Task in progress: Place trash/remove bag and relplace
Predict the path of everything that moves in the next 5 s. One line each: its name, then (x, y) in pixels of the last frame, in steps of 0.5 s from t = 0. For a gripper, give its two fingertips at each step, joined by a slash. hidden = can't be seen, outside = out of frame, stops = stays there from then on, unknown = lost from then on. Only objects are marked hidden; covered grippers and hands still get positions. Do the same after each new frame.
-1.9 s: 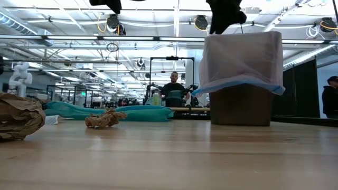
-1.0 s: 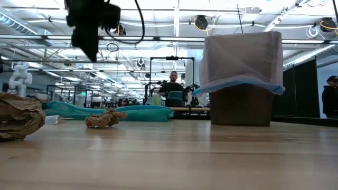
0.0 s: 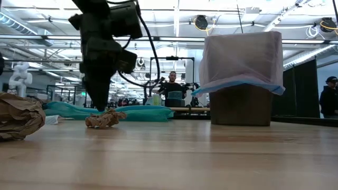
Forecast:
small crumpled brown paper: (105, 119) (110, 120) (131, 88) (179, 26) (201, 15) (215, 20) (226, 23) hidden hidden hidden hidden
robot's left gripper: (101, 111)/(104, 106) (107, 131)/(110, 128) (131, 102)/(131, 101) (187, 22)/(187, 22) (207, 9)/(207, 9) (222, 14)/(225, 8) (220, 18)/(225, 9) (211, 20)/(215, 13) (172, 9)/(173, 9) (164, 6)/(164, 6) (152, 1)/(152, 1)
robot's right gripper: outside outside outside outside outside outside outside outside outside (306, 9)/(306, 9) outside

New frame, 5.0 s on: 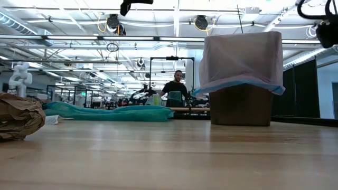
white paper scrap: (54, 120) (54, 120) (54, 120) (54, 120) (54, 120) (54, 120) (54, 120) (54, 120) (54, 120) (63, 121) (98, 121)
small dark scrap: hidden hidden hidden (334, 110) hidden (228, 22) hidden hidden hidden hidden hidden
robot's left gripper: (152, 1)/(152, 1) (151, 3)/(151, 3) (150, 3)/(150, 3) outside outside outside (103, 10)/(103, 10) (78, 52)/(78, 52) (38, 92)/(38, 92) (36, 117)/(36, 117) (89, 122)/(89, 122)
robot's right gripper: outside outside outside outside (249, 16)/(249, 16) (220, 23)/(220, 23) (230, 51)/(230, 51) (232, 57)/(232, 57) (227, 56)/(230, 56) (225, 51)/(228, 52) outside/(213, 1)

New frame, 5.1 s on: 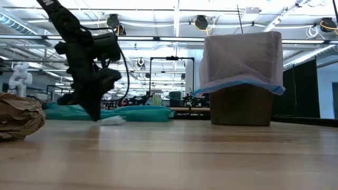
white paper scrap: (111, 121) (119, 121) (119, 121) (119, 121) (119, 121) (119, 121) (119, 121) (98, 123) (110, 84) (147, 23) (196, 32)
trash bin with plastic liner: (241, 79) (241, 79) (239, 79) (235, 79) (232, 79) (231, 79) (231, 79) (228, 80) stops
robot's left gripper: (98, 120)/(98, 120) (92, 108)/(92, 108) (84, 97)/(84, 97) (85, 69)/(85, 69) (78, 63)/(78, 63) (76, 63)/(76, 63) (76, 64)/(76, 64) (76, 63)/(76, 63) (80, 60)/(80, 60) (92, 48)/(92, 48) (94, 47)/(94, 47)
robot's right gripper: outside outside (130, 23)/(135, 31) (110, 76)/(121, 86) (108, 113)/(122, 121) (116, 114)/(130, 120) (114, 123)/(128, 130) (104, 132)/(104, 132) (103, 82)/(103, 82) (149, 24)/(149, 24) (213, 30)/(213, 30)

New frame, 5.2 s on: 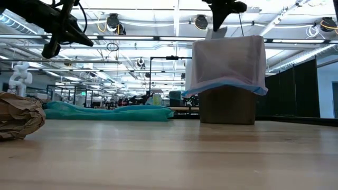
trash bin with plastic liner: (228, 80) (227, 78) (225, 76) (223, 73) (217, 68) (207, 65) (195, 65) stops
robot's left gripper: (94, 47)/(94, 47) (94, 46)/(94, 46) (94, 46)/(94, 46) (94, 46)/(94, 46) (93, 46)/(93, 46) (93, 46)/(93, 46) (93, 46)/(93, 46) (93, 46)/(93, 46) (93, 47)/(93, 47) (92, 45)/(92, 45) (87, 37)/(87, 37)
robot's right gripper: (214, 37)/(214, 37) (210, 57)/(210, 57) (206, 58)/(206, 58) (201, 35)/(201, 35) (203, 41)/(203, 41) (198, 76)/(198, 76) (189, 83)/(189, 83) (190, 74)/(191, 74) (189, 28)/(192, 34) outside outside

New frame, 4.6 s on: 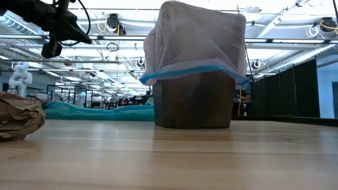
trash bin with plastic liner: (194, 65) (194, 65) (194, 65) (194, 65) (194, 65) (194, 65) (194, 65) (194, 65) (190, 66) (180, 66) (182, 64)
brown paper scrap: hidden hidden hidden hidden hidden (325, 29) (207, 3) hidden hidden hidden hidden
robot's left gripper: (92, 44)/(92, 44) (86, 36)/(86, 36) (84, 34)/(84, 34) (83, 33)/(83, 33) (82, 32)/(82, 32) (83, 31)/(83, 31) (85, 33)/(85, 33) (91, 37)/(91, 37) stops
robot's right gripper: outside outside outside outside outside (334, 22)/(334, 22) outside (189, 43)/(189, 43) (176, 87)/(176, 87) (169, 103)/(169, 103) (178, 116)/(178, 116)

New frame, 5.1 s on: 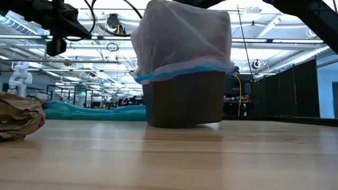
large crumpled brown paper: (18, 117) (18, 117) (18, 117) (18, 117) (18, 117) (18, 117) (14, 118) (14, 118) (33, 53) hidden (140, 4)
robot's left gripper: (92, 39)/(92, 39) (93, 40)/(93, 40) (93, 12)/(93, 11) (80, 15)/outside (52, 25)/(43, 4) (39, 44)/(36, 20) (26, 84)/(27, 63) (3, 145)/(11, 134) (18, 67)/(18, 66) outside (160, 14)/(160, 14)
robot's right gripper: (178, 109)/(178, 109) (170, 72)/(170, 72) (163, 42)/(165, 44) (166, 20)/(173, 34) outside outside outside outside outside outside outside

